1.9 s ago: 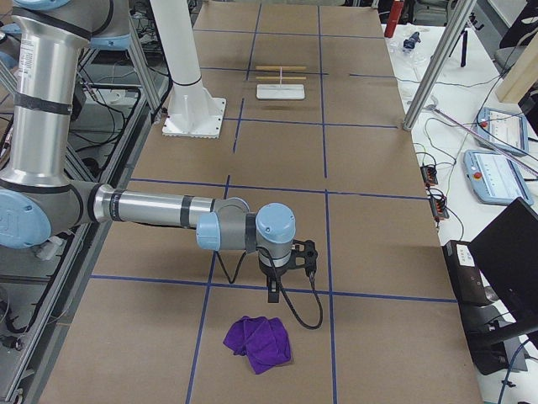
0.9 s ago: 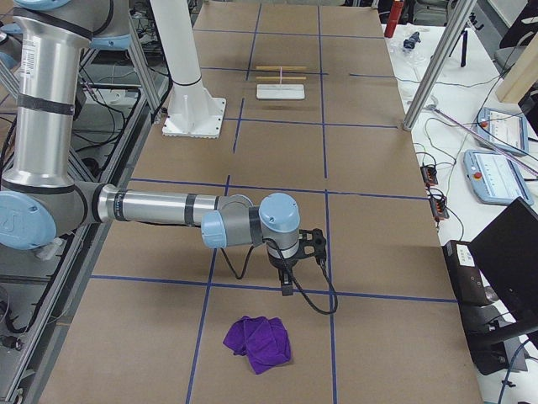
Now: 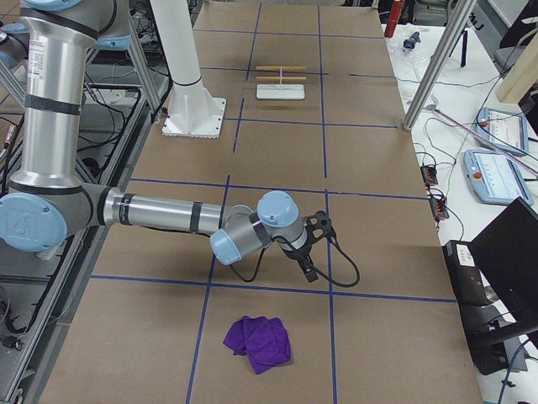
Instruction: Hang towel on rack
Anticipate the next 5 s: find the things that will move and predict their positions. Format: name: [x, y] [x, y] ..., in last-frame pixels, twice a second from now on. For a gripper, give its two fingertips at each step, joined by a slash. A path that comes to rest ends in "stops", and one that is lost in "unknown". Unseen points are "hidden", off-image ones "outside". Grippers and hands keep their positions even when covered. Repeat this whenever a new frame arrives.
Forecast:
purple towel: [260, 343] [260, 343] [260, 343] [260, 343] [260, 343] [263, 340] [265, 335] [275, 294] [288, 236] [315, 191] [310, 153]
robot's left gripper: outside outside outside outside outside outside outside outside outside [321, 3]/[313, 7] [313, 34]/[311, 33]
robot's right gripper: [302, 251]/[313, 275] [273, 283]/[287, 308] [252, 311]/[266, 333] [244, 328]/[257, 346] [242, 335]/[249, 346] [249, 342]/[249, 342] [256, 332]/[257, 332] [275, 296]/[275, 296] [292, 226]/[292, 227] [312, 162]/[312, 162] [313, 112]/[313, 112]

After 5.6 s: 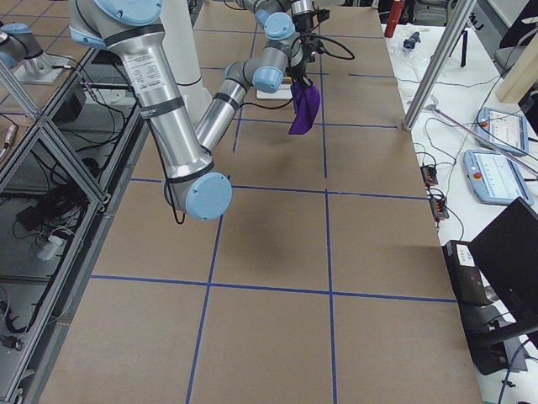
purple towel: [304, 106] [303, 98] [302, 90] [303, 86] [305, 86] [307, 87] [302, 87] [291, 88] [289, 88] stops
robot's left gripper: [308, 64]/[313, 63] [304, 75]/[310, 74] [303, 83]/[310, 83] [301, 83]/[309, 83] [296, 85]/[304, 85] [295, 84]/[303, 85] [301, 81]/[307, 83] [305, 77]/[311, 79] [304, 77]/[310, 79] [302, 79]/[307, 80] [302, 82]/[302, 82]
robot's right gripper: [304, 88]/[304, 88] [299, 72]/[300, 73] [300, 65]/[300, 65] [303, 62]/[303, 62] [310, 61]/[310, 61] [310, 62]/[311, 62] [300, 63]/[301, 63] [290, 65]/[290, 65] [286, 66]/[286, 66] stops

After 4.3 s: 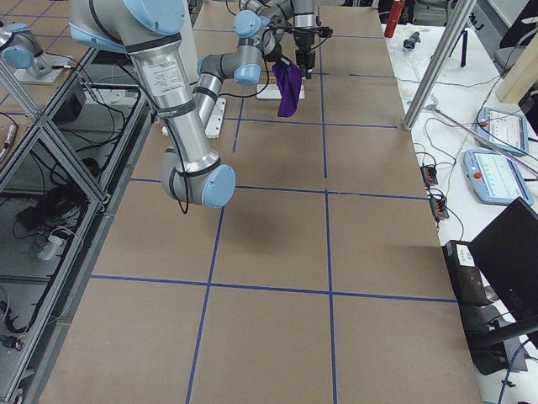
purple towel: [288, 88] [287, 88] [287, 88] [303, 98] [302, 89] [297, 76] [293, 68] [294, 73] [294, 78] stops
robot's left gripper: [302, 78]/[308, 80] [302, 81]/[303, 82] [302, 82]/[302, 82] [301, 82]/[301, 82] [302, 79]/[302, 79] [303, 59]/[303, 59] [295, 50]/[295, 50] [291, 48]/[291, 48] [290, 48]/[290, 49] [294, 40]/[289, 46] [300, 15]/[298, 22]
robot's right gripper: [286, 66]/[286, 66] [285, 65]/[286, 65] [285, 66]/[285, 66] [280, 65]/[290, 71] [279, 77]/[295, 89] [295, 118]/[310, 130] [304, 167]/[320, 182] [295, 198]/[308, 217] [287, 211]/[298, 231] [276, 228]/[284, 252] [261, 245]/[265, 274]

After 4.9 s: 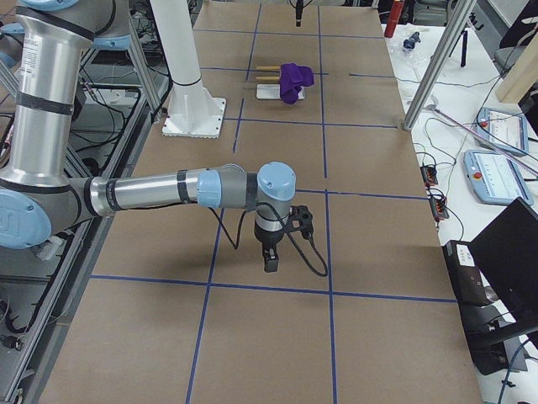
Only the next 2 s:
robot's left gripper: [299, 20]/[297, 27] [300, 2]/[298, 9] outside/[298, 4] outside outside
robot's right gripper: [264, 241]/[268, 268] [256, 255]/[258, 285] [258, 255]/[260, 284] stops

